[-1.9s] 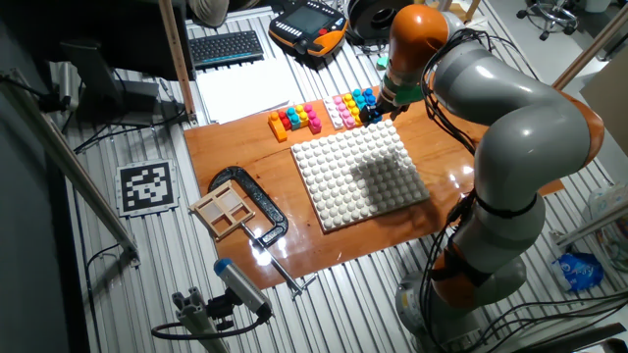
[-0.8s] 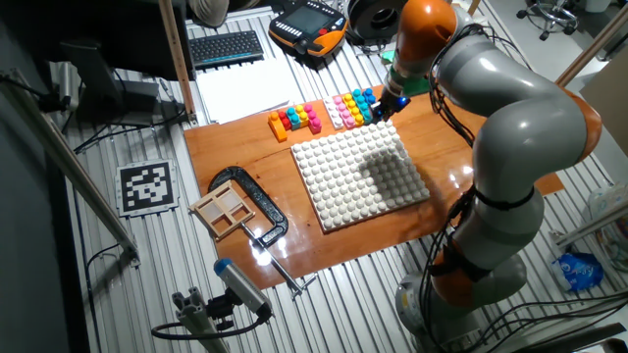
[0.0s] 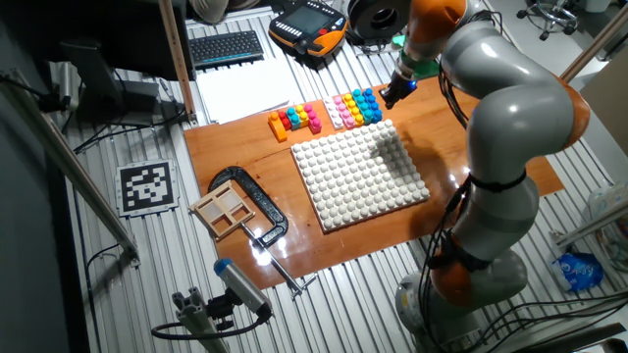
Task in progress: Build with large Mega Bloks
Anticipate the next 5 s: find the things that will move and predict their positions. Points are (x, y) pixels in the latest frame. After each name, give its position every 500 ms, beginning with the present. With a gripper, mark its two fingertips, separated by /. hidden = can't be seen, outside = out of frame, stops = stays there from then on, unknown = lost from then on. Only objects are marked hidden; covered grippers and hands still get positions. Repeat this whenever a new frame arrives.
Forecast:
gripper: (389, 108)/(389, 108) (386, 105)/(386, 105) (385, 105)/(385, 105) (385, 104)/(385, 104) (385, 104)/(385, 104) (385, 104)/(385, 104) (386, 103)/(386, 103) (383, 99)/(383, 99) (379, 94)/(379, 94) stops

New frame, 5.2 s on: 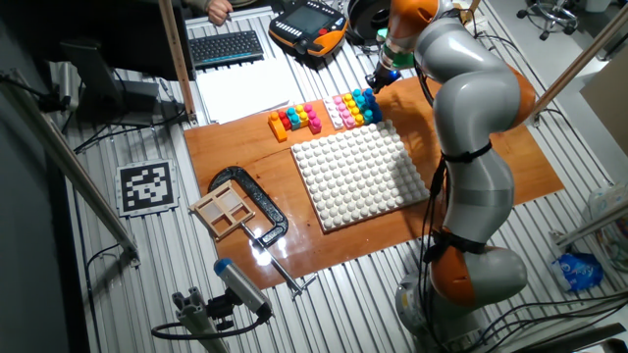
gripper: (374, 93)/(375, 92) (372, 95)/(378, 94) (370, 100)/(380, 98) (370, 100)/(382, 98) (369, 101)/(381, 99) (368, 103)/(380, 101) (367, 103)/(379, 101) (368, 103)/(379, 102) (370, 105)/(377, 103) (372, 100)/(378, 100) (377, 98)/(383, 98)

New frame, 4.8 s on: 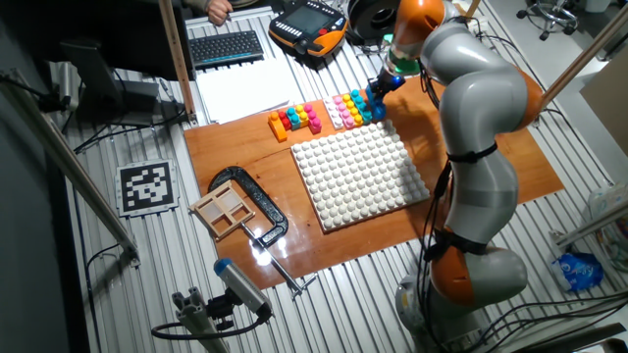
long blue block: (376, 102) (382, 110) (389, 117) (392, 119) (392, 120) (393, 122) (395, 125) (396, 129) (396, 131) stops
gripper: (374, 98)/(380, 97) (382, 105)/(388, 104) (388, 116)/(394, 115) (391, 118)/(397, 116) (391, 117)/(397, 116) (391, 117)/(398, 116) (395, 122)/(402, 121) (394, 126)/(401, 125) (394, 128)/(400, 127) (392, 132)/(398, 130) (391, 133)/(397, 132)

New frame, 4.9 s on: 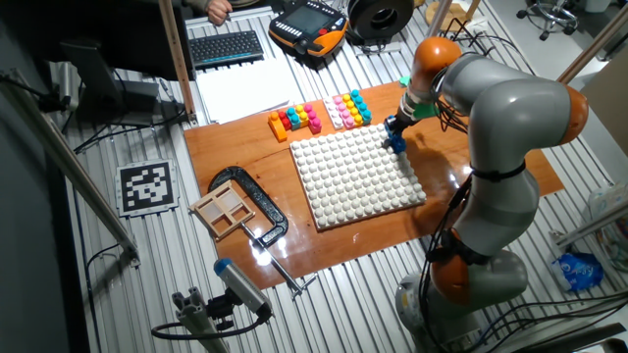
gripper: (391, 133)/(397, 132) (391, 134)/(397, 133) (389, 133)/(397, 132) (387, 129)/(400, 126) (378, 123)/(392, 120) (371, 118)/(384, 116) (374, 119)/(383, 116) (378, 118)/(379, 118) (378, 118)/(378, 118) (370, 110)/(374, 109) (362, 105)/(370, 103)

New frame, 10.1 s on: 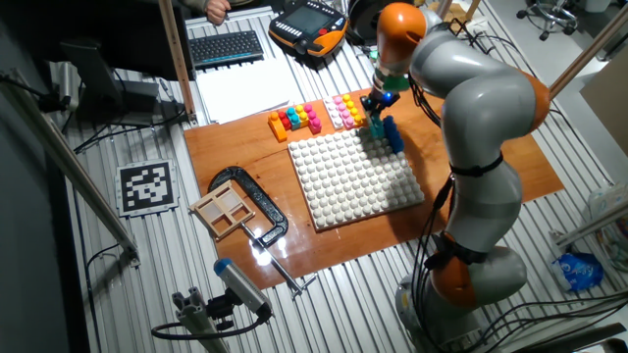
long teal block: (373, 119) (374, 122) (375, 125) (376, 129) (378, 135) (380, 137) stops
gripper: (371, 116)/(377, 115) (372, 118)/(378, 117) (371, 118)/(378, 117) (374, 126)/(381, 125) (376, 133)/(382, 131) (377, 135)/(383, 133) (376, 137)/(382, 136) stops

